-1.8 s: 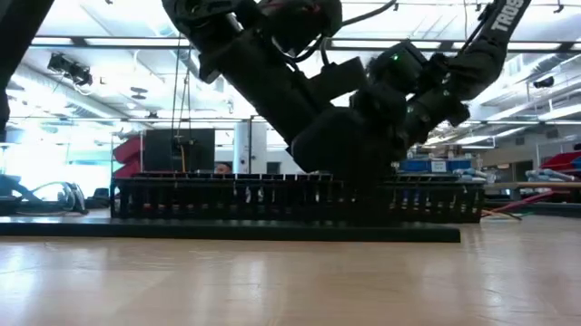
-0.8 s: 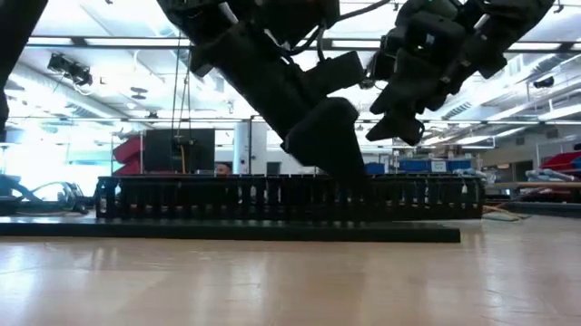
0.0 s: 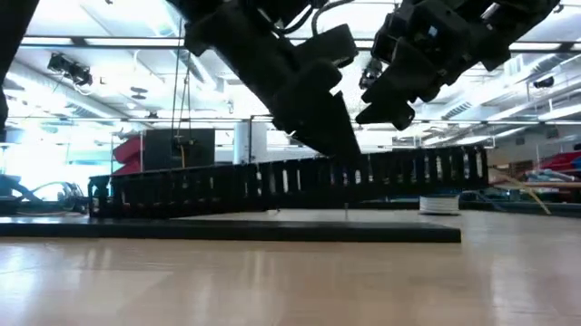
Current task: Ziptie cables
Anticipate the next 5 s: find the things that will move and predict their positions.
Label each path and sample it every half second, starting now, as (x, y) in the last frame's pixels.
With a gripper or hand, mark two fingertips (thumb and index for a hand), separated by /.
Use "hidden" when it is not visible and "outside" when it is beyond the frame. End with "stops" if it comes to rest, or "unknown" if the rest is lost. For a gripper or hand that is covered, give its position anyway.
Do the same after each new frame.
black slotted cable duct: (289, 183) (300, 202) (300, 202) (300, 202) (297, 202) (281, 201) (271, 201) stops
long black duct cover: (227, 230) (227, 230) (227, 230) (227, 230) (227, 230) (227, 230) (227, 230) (231, 232) (238, 235) (240, 237) (245, 239)
bundle of coloured cables: (320, 187) (336, 209) (336, 209) (336, 209) (332, 209) (312, 208) (300, 207) stops
left gripper: (358, 169)/(361, 167) (359, 173)/(362, 169) (327, 147)/(330, 144) (240, 85)/(244, 81) (171, 118)/(176, 113) (171, 130)/(178, 121) (171, 134)/(178, 124) (170, 128)/(177, 120) (170, 127)/(177, 119) stops
right gripper: (362, 99)/(355, 120) (355, 96)/(349, 117) (356, 93)/(351, 108) (370, 124)/(373, 122) (387, 195)/(386, 186) (363, 180)/(366, 175) (347, 193)/(349, 187) (340, 223)/(340, 213) (328, 221)/(330, 211) (320, 225)/(319, 216) (302, 214)/(296, 204)

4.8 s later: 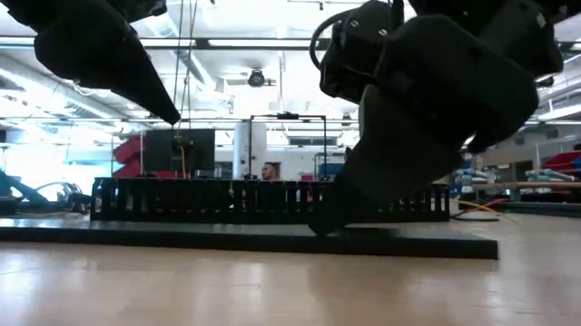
long black duct cover: (243, 238) (249, 240) (249, 240) (282, 235) (297, 165) (289, 122) (274, 125) (271, 145) hidden hidden hidden
left gripper: (173, 125)/(180, 118) (173, 124)/(181, 117) (173, 123)/(181, 117) (173, 123)/(181, 117) (174, 124)/(182, 117) (186, 103)/(194, 96) (204, 67)/(213, 59) (212, 68)/(218, 62) (218, 84)/(223, 80) (223, 96)/(227, 91) (226, 105)/(230, 101)
right gripper: (318, 235)/(310, 225) (278, 183)/(277, 173) (274, 250)/(283, 226) (368, 246)/(353, 226) (430, 166)/(405, 156) (425, 117)/(402, 113) (389, 121)/(371, 118) (367, 143)/(355, 138) (357, 156)/(351, 150) (333, 153)/(329, 147) (305, 145)/(302, 140)

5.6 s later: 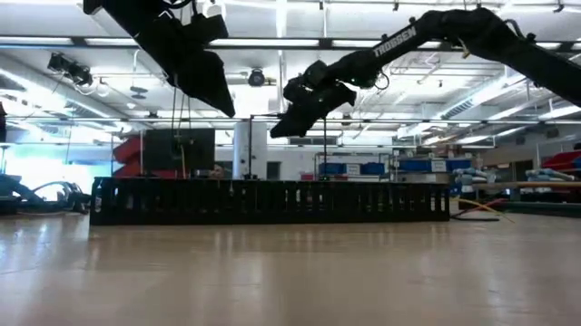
black control handle with finger loop: hidden hidden hidden hidden hidden hidden (268, 77) (273, 83) (301, 87) (360, 90) (365, 76)
left gripper: (231, 117)/(234, 113) (239, 109)/(243, 105) (240, 110)/(244, 106) (232, 118)/(236, 114) (231, 127)/(234, 123) (229, 136)/(233, 132) (228, 145)/(231, 140) stops
right gripper: (271, 137)/(271, 132) (275, 164)/(269, 158) (258, 157)/(253, 146) (282, 164)/(270, 160) (284, 175)/(271, 171) (287, 186)/(273, 183) (289, 197)/(274, 194) (291, 199)/(276, 195) stops
human hand: outside outside outside outside outside outside (372, 140)/(304, 9) (389, 157)/(327, 18) (399, 168)/(340, 23) outside outside

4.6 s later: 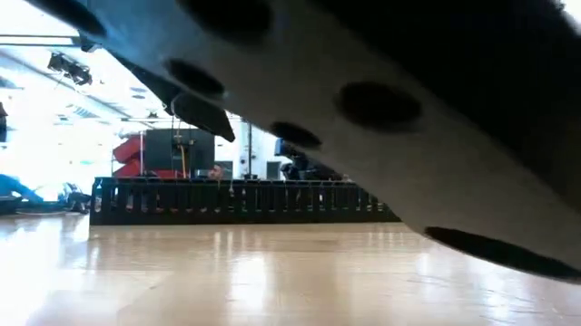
black control handle with finger loop: (372, 91) (363, 72) (354, 54) (331, 54) (304, 41) (327, 86) (341, 91) (355, 96) (365, 96) (380, 89) (403, 88)
human hand: outside outside outside (409, 100)/(354, 0) (345, 72)/(318, 0) (413, 186)/(354, 27) (448, 186)/(380, 29) (483, 186)/(406, 31) (504, 186)/(422, 28) (513, 182)/(435, 17) (526, 191)/(458, 11)

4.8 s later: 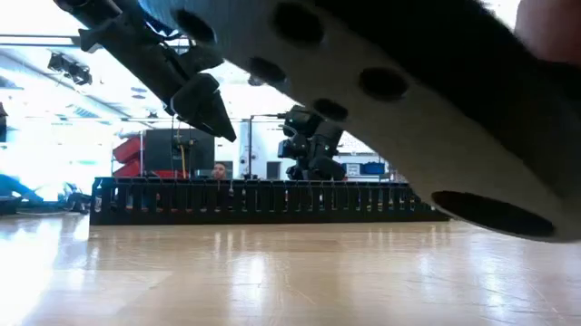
black control handle with finger loop: (399, 86) (409, 91) (402, 68) (395, 45) (380, 33) (365, 21) (350, 9) (365, 9) (377, 23) (373, 19) (335, 7)
left gripper: (232, 142)/(236, 138) (232, 142)/(236, 138) (232, 142)/(236, 138) (232, 142)/(236, 138) (233, 142)/(236, 138) (233, 142)/(237, 138) (233, 142)/(237, 138) (238, 137)/(242, 132) (241, 133)/(245, 129) stops
right gripper: (301, 199)/(290, 196) (300, 197)/(289, 193) (295, 198)/(284, 194) (291, 199)/(279, 196) (291, 198)/(277, 194) (291, 197)/(276, 192) (291, 196)/(275, 190) (290, 179)/(278, 176) (287, 170)/(279, 169) (284, 186)/(279, 184) (282, 186)/(274, 183)
human hand: (527, 177)/(454, 9) (525, 213)/(463, 14) outside outside outside outside outside outside (368, 23)/(340, 0) outside outside

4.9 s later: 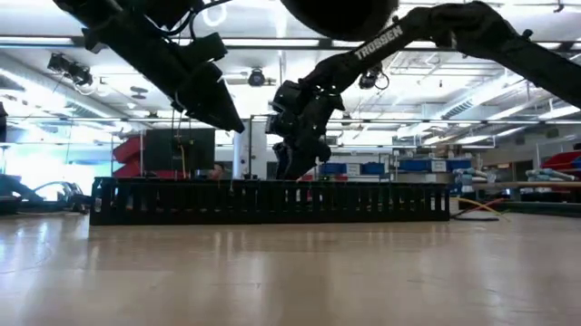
black control handle with finger loop: (340, 5) (314, 17) (285, 63) (286, 100) (305, 130) (312, 139) (331, 150) (325, 143) (317, 134) (313, 129) (300, 115)
right gripper: (282, 187)/(275, 183) (280, 184)/(271, 182) (280, 190)/(270, 187) (281, 197)/(272, 193) stops
human hand: outside (313, 32)/(295, 0) (338, 108)/(310, 26) (372, 172)/(347, 110) (399, 202)/(360, 110) (411, 212)/(432, 84) (435, 224)/(468, 70) (429, 216)/(455, 62) (422, 208)/(440, 54) (420, 203)/(432, 51) (407, 188)/(390, 45)

